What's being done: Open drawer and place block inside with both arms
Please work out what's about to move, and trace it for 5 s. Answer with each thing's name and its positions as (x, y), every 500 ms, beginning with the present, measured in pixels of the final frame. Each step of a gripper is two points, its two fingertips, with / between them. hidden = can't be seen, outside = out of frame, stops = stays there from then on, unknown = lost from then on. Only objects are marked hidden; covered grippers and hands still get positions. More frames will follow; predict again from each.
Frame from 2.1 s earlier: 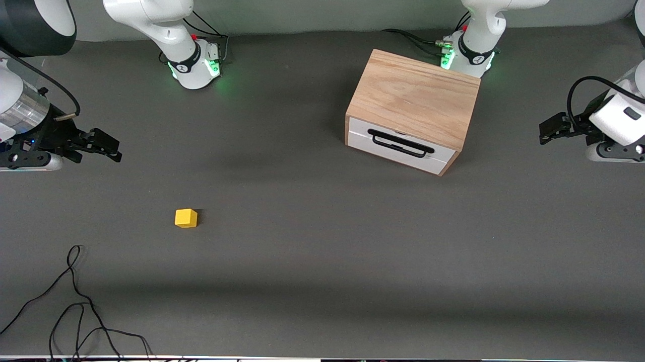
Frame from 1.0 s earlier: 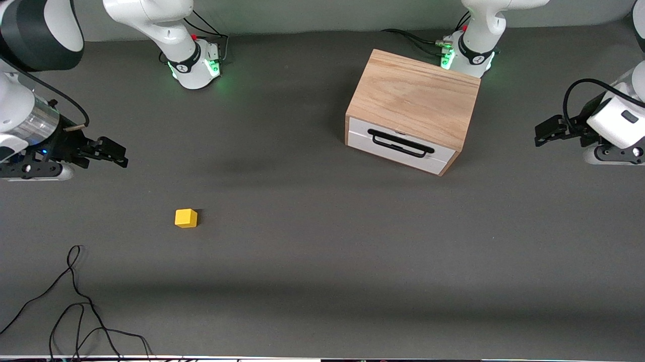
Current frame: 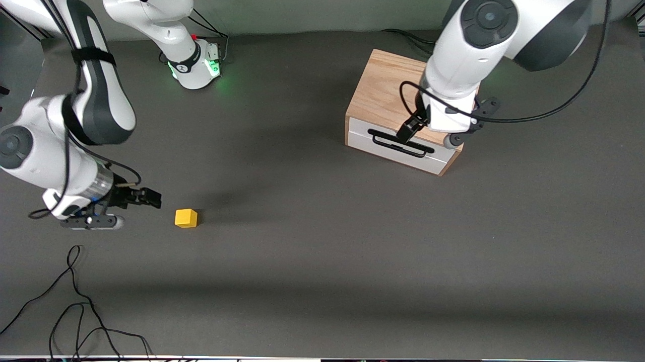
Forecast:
yellow block: (185, 218) (185, 218) (185, 218) (185, 218) (185, 218) (185, 218) (184, 218) (182, 218) (173, 218) (164, 218) (154, 217)
white-fronted wooden drawer with black handle: (406, 127) (406, 127) (406, 127) (406, 127) (406, 127) (406, 127) (406, 127) (406, 127) (403, 135) (400, 144) (397, 153)
robot's left gripper: (405, 137)/(431, 113) (405, 137)/(426, 109) (391, 140)/(409, 112) (388, 146)/(403, 119) (386, 156)/(399, 128) (390, 165)/(402, 138) (391, 173)/(402, 146) (392, 176)/(402, 150) (387, 188)/(398, 161) (383, 206)/(393, 179) (379, 214)/(390, 187)
robot's right gripper: (127, 206)/(158, 206) (150, 218)/(178, 218) (162, 221)/(188, 221) (166, 221)/(192, 221) (170, 220)/(195, 220) (171, 221)/(195, 221) (176, 222)/(192, 221) (177, 222)/(192, 221) (177, 222)/(192, 221) (174, 224)/(189, 224) (151, 220)/(168, 219)

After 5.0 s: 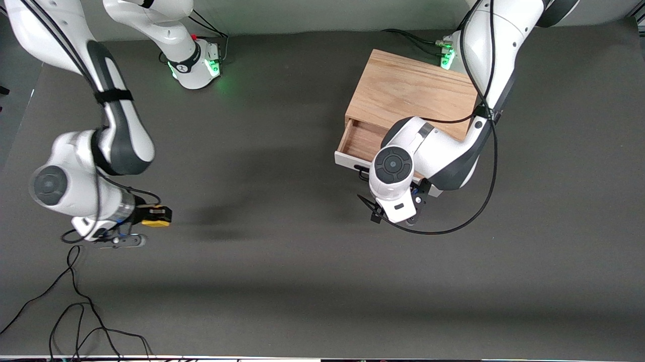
yellow block: (155, 217) (132, 203) (195, 176) (299, 157) (369, 147) (374, 151) (379, 154) stops
robot's left gripper: (379, 214)/(390, 187) (374, 234)/(385, 206) (409, 250)/(425, 220) (503, 210)/(533, 186) (542, 172)/(583, 164) (547, 152)/(591, 154) (548, 148)/(591, 149) stops
robot's right gripper: (152, 220)/(169, 219) (120, 206)/(140, 205) (194, 175)/(215, 177) (294, 158)/(315, 159) (364, 150)/(383, 154) (369, 157)/(386, 162) (371, 153)/(386, 159) (370, 152)/(388, 158) (368, 151)/(395, 159) (340, 156)/(370, 168) (232, 169)/(265, 184)

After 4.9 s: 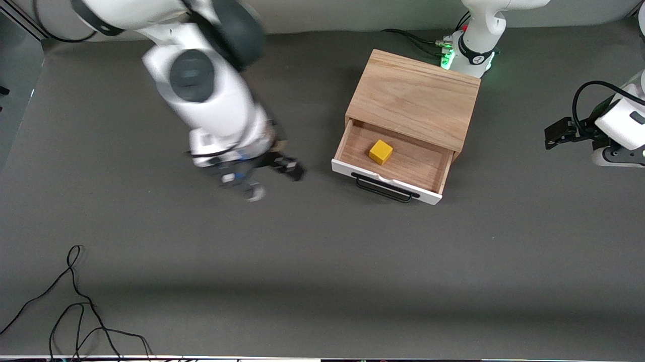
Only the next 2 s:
robot's right gripper: (262, 162)/(294, 178) (128, 186)/(163, 195) (68, 180)/(102, 186) (81, 166)/(116, 170) (75, 166)/(111, 168)

